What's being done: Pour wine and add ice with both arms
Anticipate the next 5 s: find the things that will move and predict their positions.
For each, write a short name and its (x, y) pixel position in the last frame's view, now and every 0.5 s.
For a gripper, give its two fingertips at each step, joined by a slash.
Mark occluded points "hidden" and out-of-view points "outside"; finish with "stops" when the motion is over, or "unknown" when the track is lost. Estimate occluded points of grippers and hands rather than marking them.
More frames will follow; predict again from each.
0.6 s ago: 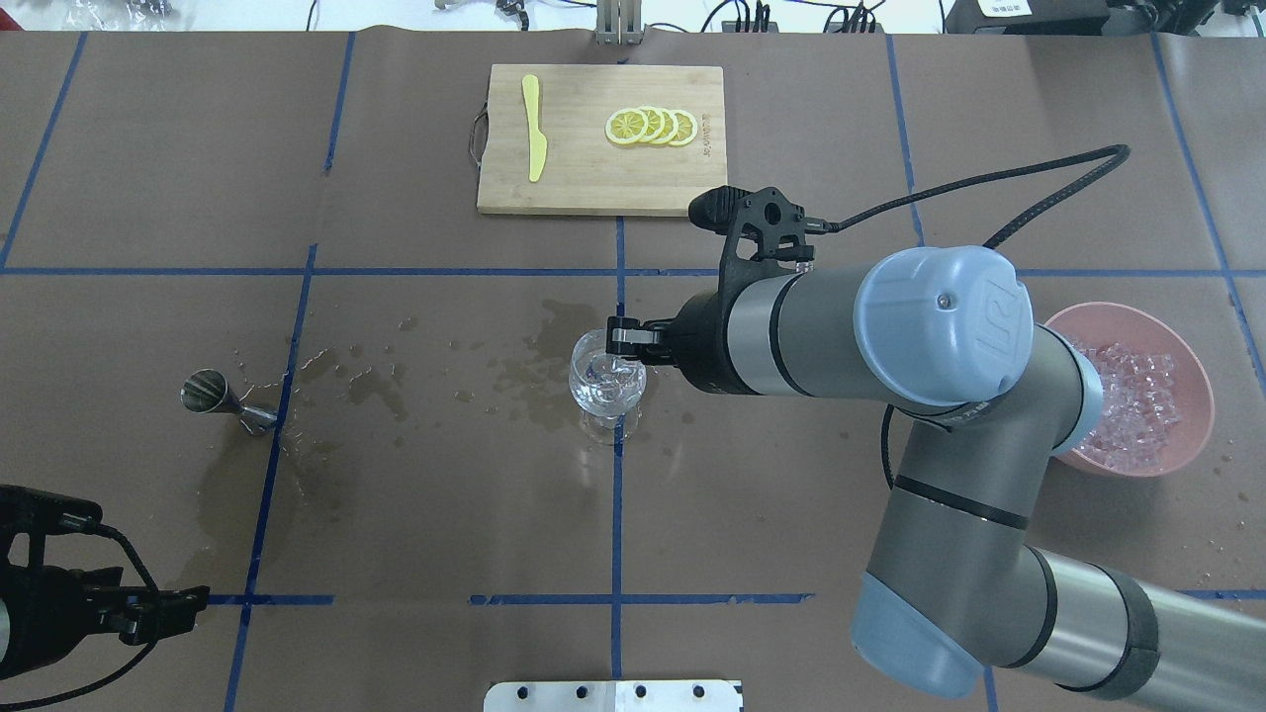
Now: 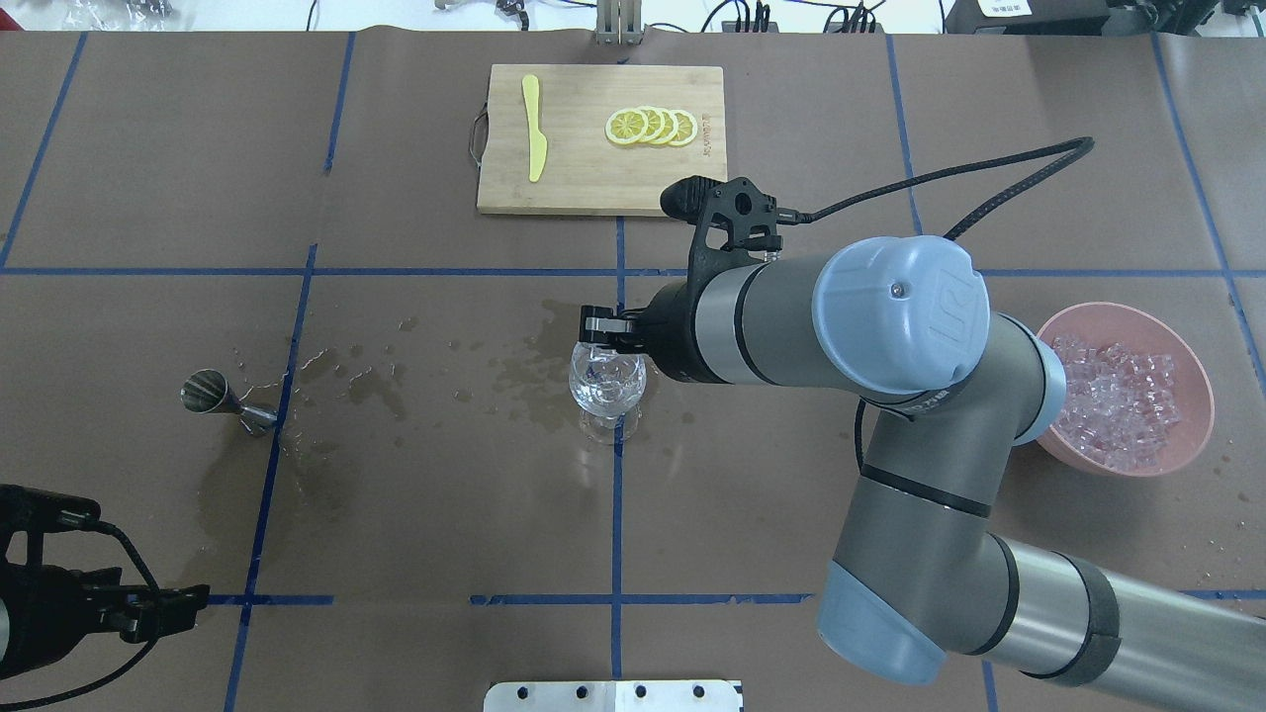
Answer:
robot's left gripper: (123, 578)/(204, 595) (126, 578)/(207, 595) (127, 582)/(209, 598) (131, 586)/(218, 599) (118, 592)/(211, 605) (127, 499)/(224, 518) (97, 343)/(203, 372) outside/(84, 197) outside outside outside
robot's right gripper: (591, 335)/(611, 337) (586, 332)/(609, 334) (568, 327)/(634, 335) (568, 321)/(655, 333) (607, 298)/(700, 315) (702, 236)/(796, 262) (796, 235)/(887, 251) (920, 220)/(1010, 220) (1069, 163)/(1158, 157) outside outside

